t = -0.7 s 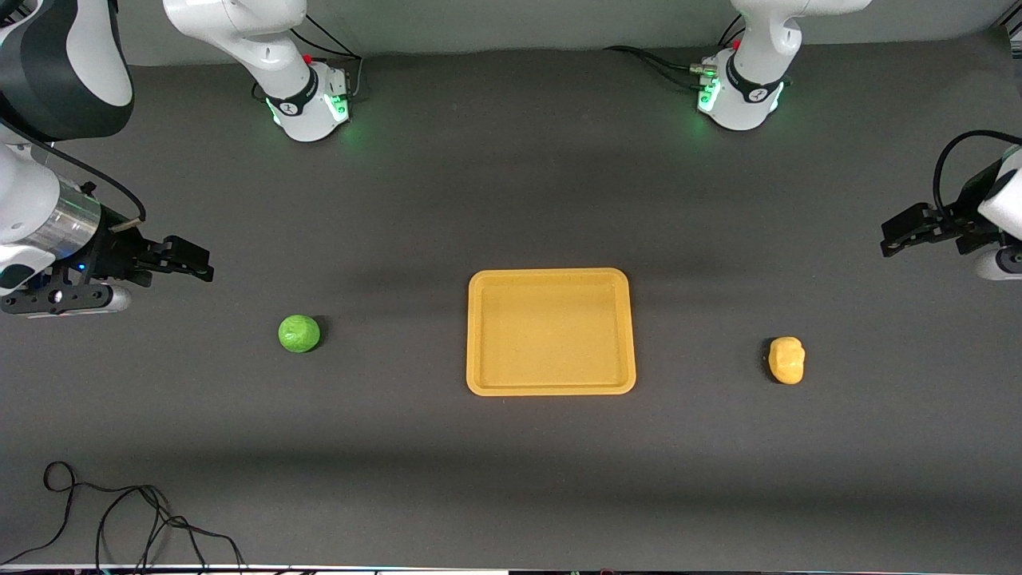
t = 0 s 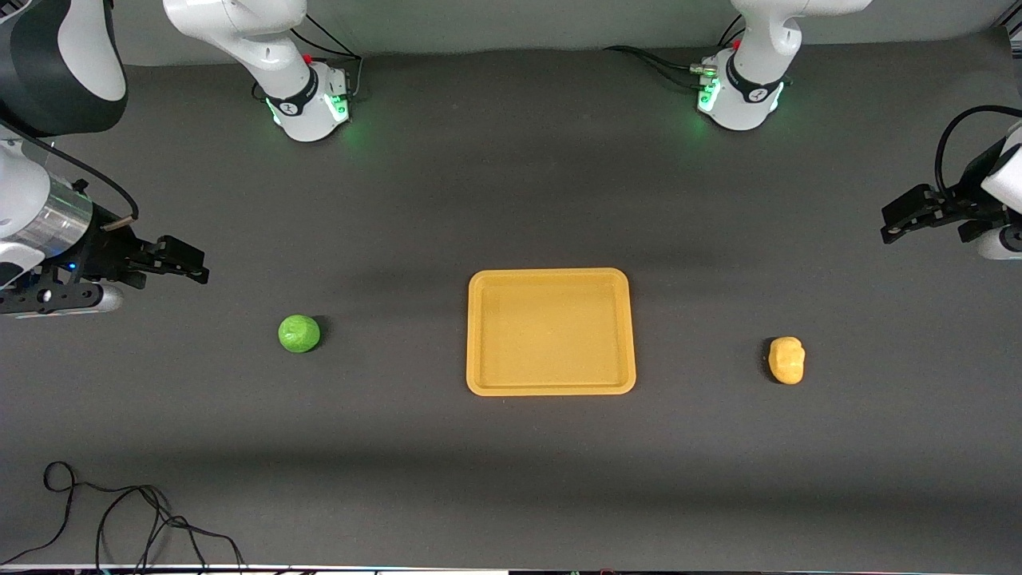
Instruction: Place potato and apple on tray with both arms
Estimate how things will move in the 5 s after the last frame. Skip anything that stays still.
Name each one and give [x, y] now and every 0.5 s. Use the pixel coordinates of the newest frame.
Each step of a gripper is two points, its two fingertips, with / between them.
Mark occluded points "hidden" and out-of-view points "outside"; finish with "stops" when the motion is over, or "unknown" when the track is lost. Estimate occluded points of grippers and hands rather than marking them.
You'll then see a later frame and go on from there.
green apple: [299, 334] [299, 334] [299, 334] [299, 334] [301, 333] [304, 332] [298, 331] [268, 324] [310, 321] [351, 319] [421, 323]
yellow potato: [786, 359] [786, 359] [786, 359] [786, 359] [784, 356] [780, 350] [754, 326] hidden hidden hidden hidden
robot's left gripper: [887, 237]/[959, 235] [856, 288]/[921, 287] [796, 357]/[849, 357] [764, 366]/[810, 367] [760, 363]/[799, 364] [767, 359]/[798, 361] [711, 320]/[746, 322] [605, 325]/[636, 326] [596, 331]/[624, 332] [587, 328]/[618, 330] [589, 333]/[633, 335]
robot's right gripper: [148, 283]/[205, 278] [145, 289]/[203, 284] [159, 292]/[215, 287] [224, 327]/[273, 323] [271, 328]/[314, 324] [283, 337]/[324, 332] [289, 339]/[321, 336] [247, 333]/[286, 329] [255, 334]/[293, 329] [305, 327]/[343, 327] [418, 332]/[453, 338]

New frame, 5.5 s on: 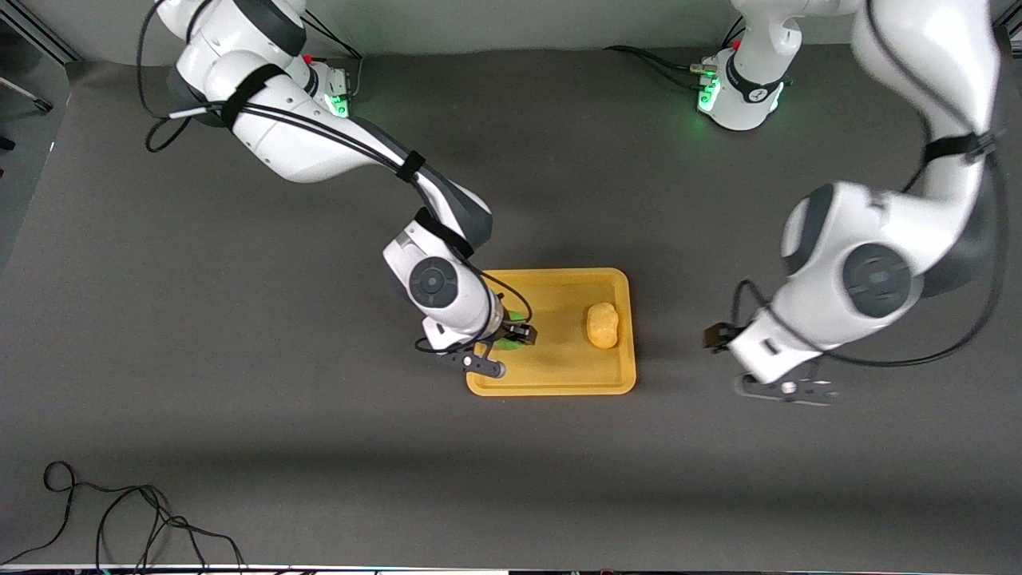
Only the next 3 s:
robot's left gripper: [717, 348]/[772, 354] [836, 304]/[906, 306] [887, 278]/[959, 277] [896, 273]/[971, 274] [895, 268]/[970, 269] [896, 262]/[971, 263] [889, 254]/[964, 256]
robot's right gripper: [495, 332]/[526, 340] [498, 327]/[530, 333] [496, 323]/[527, 331] [504, 327]/[535, 334] [493, 328]/[533, 339] [370, 326]/[419, 334] [197, 309]/[255, 309]

